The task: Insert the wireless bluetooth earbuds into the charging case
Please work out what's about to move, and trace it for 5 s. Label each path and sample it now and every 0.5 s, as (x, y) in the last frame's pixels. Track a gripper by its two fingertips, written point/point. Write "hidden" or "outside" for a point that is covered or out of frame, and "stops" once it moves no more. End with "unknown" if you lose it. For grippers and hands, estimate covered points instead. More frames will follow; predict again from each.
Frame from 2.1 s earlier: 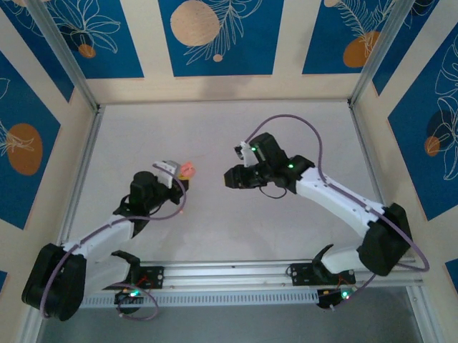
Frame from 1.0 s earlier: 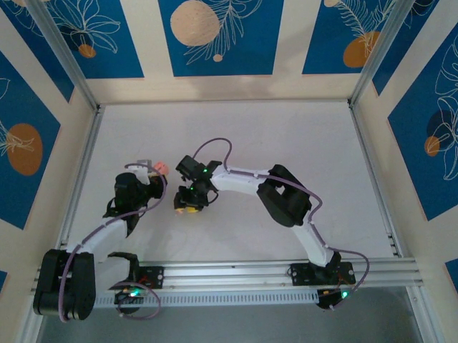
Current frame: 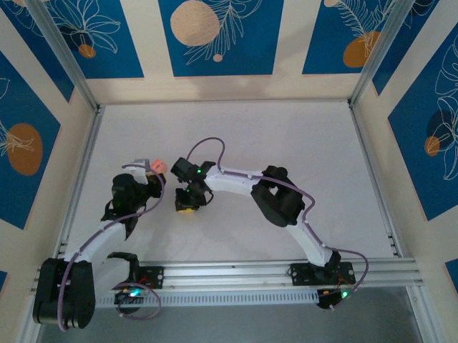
pink charging case: (158, 168) (159, 169) (164, 171) (189, 178) (212, 187) (221, 192) (223, 193) (222, 192) (220, 191) stops
pink earbud: (180, 211) (194, 210) hidden hidden (235, 183) (232, 183) (226, 184) (224, 186) hidden hidden hidden
robot's left gripper: (159, 173)/(162, 173) (160, 174)/(162, 174) (165, 176)/(167, 176) (190, 182)/(192, 183) (212, 192)/(213, 194) (220, 198)/(220, 200) (221, 197)/(222, 199) stops
robot's right gripper: (181, 210)/(186, 210) (201, 208)/(205, 208) (222, 209)/(226, 207) (228, 202)/(232, 199) (237, 188)/(241, 185) (233, 183)/(237, 178) (228, 185)/(231, 180) (226, 187)/(229, 182) (223, 190)/(226, 185) (223, 192)/(226, 186) (221, 198)/(225, 189)

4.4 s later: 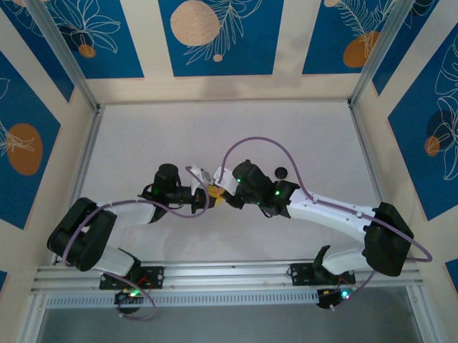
pink earbud: hidden hidden hidden (220, 186) (222, 188) (224, 190) (225, 190) (226, 190) (228, 191) (230, 191) (232, 191)
robot's right gripper: (223, 191)/(225, 186) (222, 196)/(226, 187) (219, 201)/(224, 191) (220, 194)/(226, 185) (226, 184)/(232, 181) (224, 190)/(227, 189) (223, 192)/(226, 191) (222, 191)/(225, 190) (236, 183)/(242, 173) (239, 190)/(243, 171) (232, 197)/(229, 181)

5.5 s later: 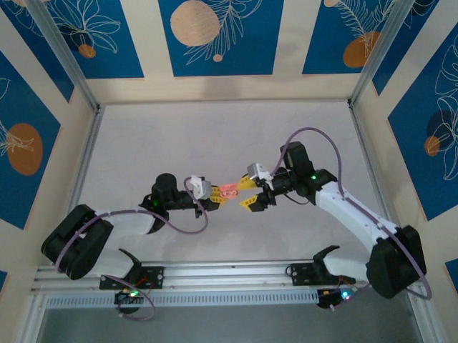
pink charging case: (228, 191) (228, 190) (229, 190) (230, 191) (230, 191) (235, 191) (241, 190) (245, 182) (250, 175) stops
robot's left gripper: (226, 195)/(227, 199) (226, 194)/(227, 197) (226, 194)/(227, 198) (227, 193)/(228, 196) (227, 193)/(228, 196) (226, 186)/(228, 201) (210, 174)/(222, 197) (189, 176)/(209, 191) (188, 177)/(208, 191) (189, 177)/(210, 190) (192, 175)/(212, 188)
robot's right gripper: (240, 203)/(238, 189) (239, 198)/(238, 179) (235, 203)/(233, 187) (243, 199)/(243, 184) (235, 198)/(234, 188) (235, 196)/(235, 191) (246, 195)/(247, 191) (260, 192)/(262, 191) (257, 173)/(259, 173) (250, 173)/(253, 174) (252, 174)/(256, 176)

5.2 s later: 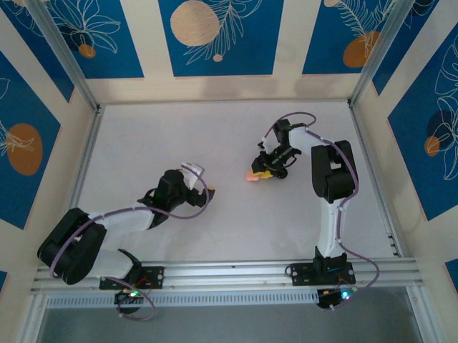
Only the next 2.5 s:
robot's left gripper: (191, 175)/(212, 187) (182, 166)/(205, 177) (138, 153)/(166, 155) (131, 168)/(158, 168) (129, 163)/(155, 162) (133, 163)/(158, 163)
robot's right gripper: (253, 175)/(259, 176) (256, 164)/(265, 166) (280, 151)/(301, 152) (288, 160)/(310, 159) stops

